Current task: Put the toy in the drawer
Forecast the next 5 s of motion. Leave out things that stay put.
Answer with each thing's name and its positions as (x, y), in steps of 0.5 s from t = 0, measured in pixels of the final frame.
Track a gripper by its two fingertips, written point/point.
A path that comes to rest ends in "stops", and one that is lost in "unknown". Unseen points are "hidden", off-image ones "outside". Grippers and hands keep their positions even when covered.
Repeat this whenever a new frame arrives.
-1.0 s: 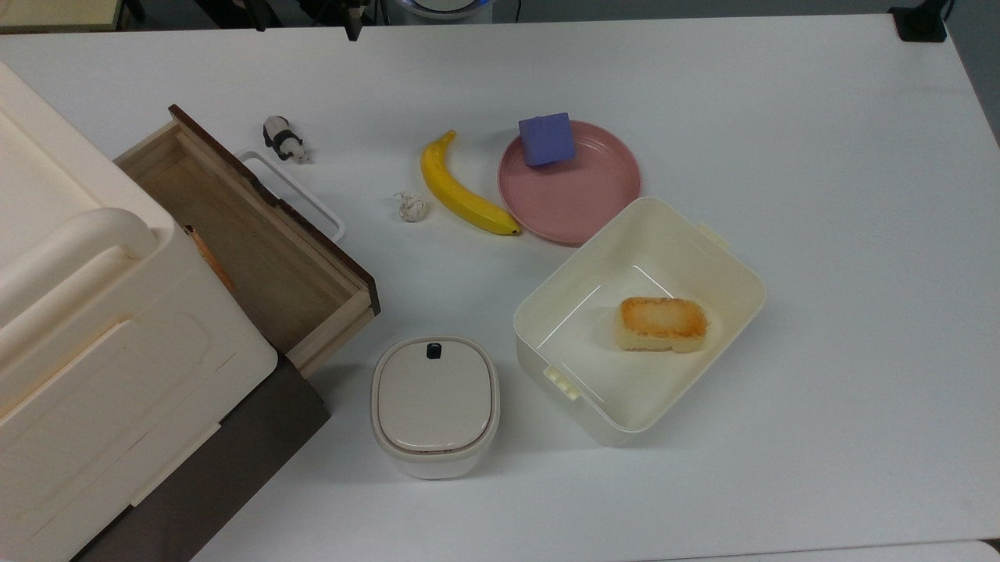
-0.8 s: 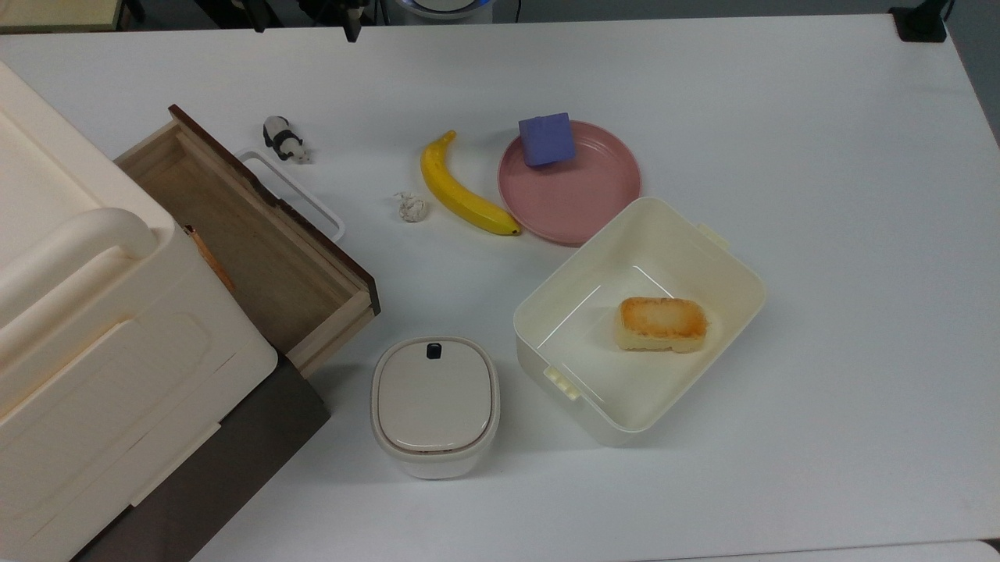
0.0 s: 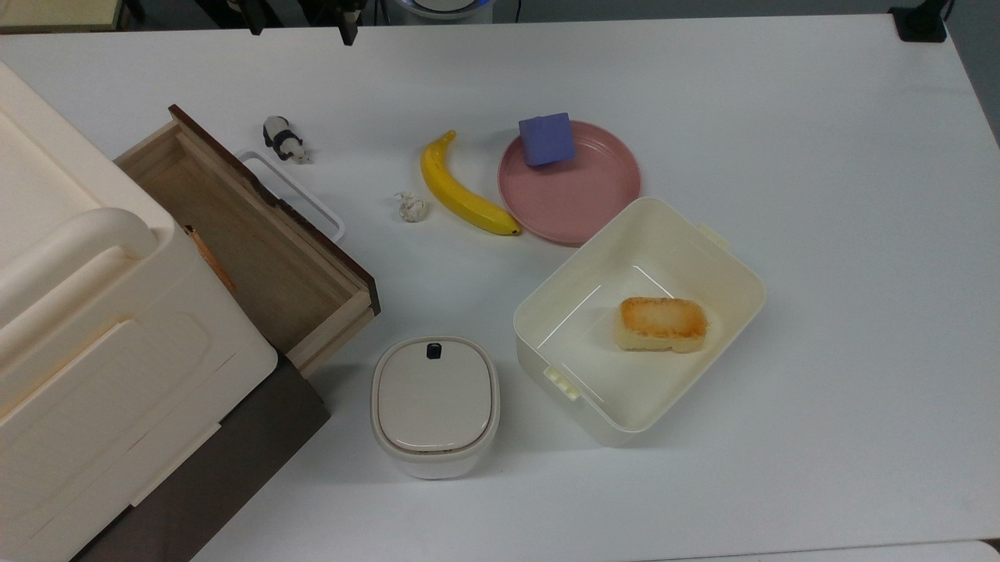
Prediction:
gripper: (259, 29)/(340, 37) (262, 30)/(342, 38) (248, 11)/(332, 18) (243, 10)/(326, 18) (247, 8)/(330, 17) (263, 4)/(344, 12) (281, 7)/(361, 7) (233, 13)/(309, 9) (221, 42)/(291, 30) (241, 89)/(306, 73) (254, 127)/(314, 109)

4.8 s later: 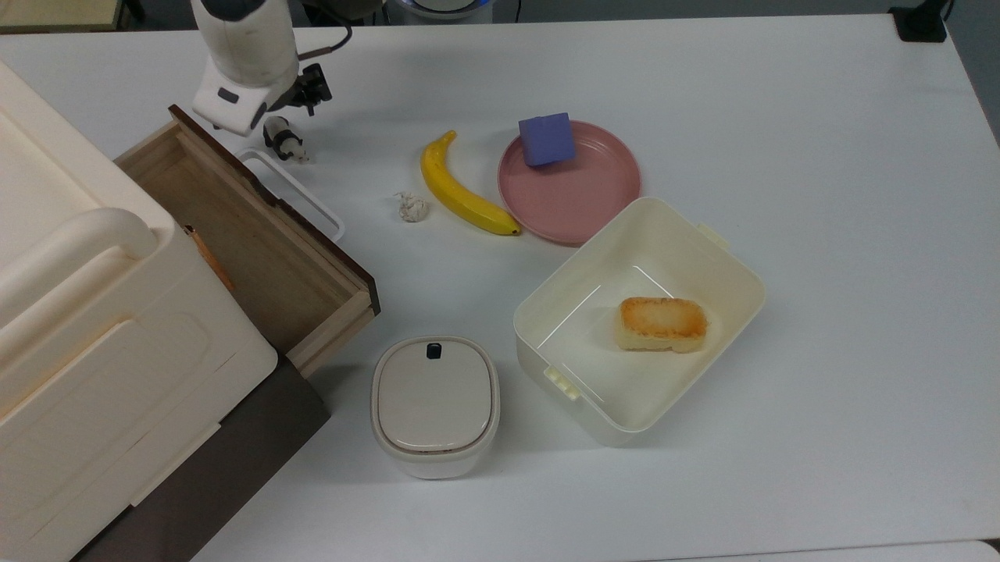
panda toy: (284, 139) (284, 139) (287, 138) (291, 117) (263, 97) (180, 114) (144, 153) (171, 175) (180, 170) stops
gripper: (252, 123)/(313, 106) (263, 132)/(315, 115) (283, 132)/(306, 126) (286, 105)/(312, 101) (253, 89)/(281, 86) (180, 109)/(201, 115) (146, 143)/(160, 153) (116, 113)/(154, 141) (157, 10)/(207, 35) outside outside

